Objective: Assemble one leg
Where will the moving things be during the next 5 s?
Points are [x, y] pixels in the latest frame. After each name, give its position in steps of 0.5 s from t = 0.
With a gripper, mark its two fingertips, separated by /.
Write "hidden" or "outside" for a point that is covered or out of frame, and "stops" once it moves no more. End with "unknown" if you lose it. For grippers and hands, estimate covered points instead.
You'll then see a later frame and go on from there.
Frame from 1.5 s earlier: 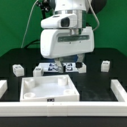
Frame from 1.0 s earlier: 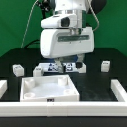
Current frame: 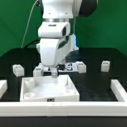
white square tabletop: [48, 89] [48, 89] [48, 89] [48, 89] [48, 89] [46, 89] [48, 89] [51, 89] [74, 90] [82, 91] [84, 92]
gripper: [55, 77]/[61, 70] [50, 78]/[50, 71] [50, 79]/[48, 72] [48, 81]/[47, 74] [50, 84]/[49, 78] [49, 82]/[49, 81] [49, 82]/[49, 81] [56, 82]/[56, 81] [77, 83]/[77, 82] [85, 84]/[85, 83] [85, 84]/[85, 83]

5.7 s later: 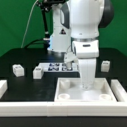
gripper: [86, 88]/[84, 80] [86, 88]/[84, 79] [84, 72]/[84, 65] [81, 73]/[86, 66] [78, 71]/[93, 68] [87, 68]/[104, 68] [88, 68]/[105, 68] [99, 66]/[115, 67] [96, 66]/[112, 66] [95, 66]/[111, 66] [95, 65]/[111, 66]

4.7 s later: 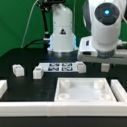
white table leg with tags: [105, 66] [105, 66] [105, 66] [104, 66] [104, 66] [101, 59] [102, 56] [103, 56] [104, 56] [104, 56] [103, 57]
gripper: [95, 66]/[111, 67] [97, 66]/[112, 67] [97, 66]/[112, 67] [99, 66]/[108, 67] [101, 66]/[107, 66] [98, 59]/[105, 59] [99, 57]/[106, 57] [98, 57]/[105, 57] [101, 56]/[109, 55] [100, 57]/[109, 56] [100, 58]/[108, 57]

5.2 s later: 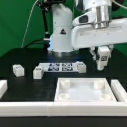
white table leg with tags: [103, 58] [103, 65] [103, 66] [103, 70] [102, 73] [101, 74] [105, 78] [105, 78] [105, 78] [106, 80] [105, 79]
gripper: [96, 61]/[104, 60] [98, 67]/[106, 66] [98, 67]/[107, 66] [98, 72]/[107, 70] [97, 75]/[106, 74] [95, 78]/[105, 77] [99, 81]/[109, 80] [99, 80]/[109, 79] [100, 78]/[110, 77] [99, 82]/[109, 81] [101, 83]/[111, 81]

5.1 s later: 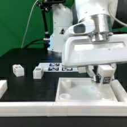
white square tabletop: [85, 92] [84, 92] [84, 91] [83, 91] [82, 91] stops
white table leg with tags: [105, 79] [106, 81] [107, 83] [108, 84] [105, 85] [103, 85] stops
gripper: [100, 83]/[110, 81] [102, 83]/[112, 82] [103, 83]/[113, 83] [101, 87]/[110, 86] [97, 88]/[107, 87] [91, 89]/[112, 86] [91, 83]/[114, 81] [93, 79]/[116, 76] [92, 81]/[114, 76] [93, 80]/[114, 73] [91, 80]/[112, 74]

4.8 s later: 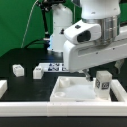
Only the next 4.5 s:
white square tabletop: [82, 91] [82, 91] [82, 91] [82, 91] [82, 91] [85, 91] [88, 91] [90, 92] stops
white table leg with tags: [103, 86] [103, 86] [103, 86] [103, 86] [103, 86] [106, 85] [109, 85] [112, 85] [114, 85] [115, 86]
gripper: [93, 80]/[114, 74] [95, 80]/[116, 75] [95, 80]/[116, 75] [93, 80]/[115, 76] [94, 84]/[107, 80] [96, 83]/[105, 81] [101, 82]/[113, 82] [108, 81]/[118, 83] [107, 80]/[123, 83] [103, 84]/outside

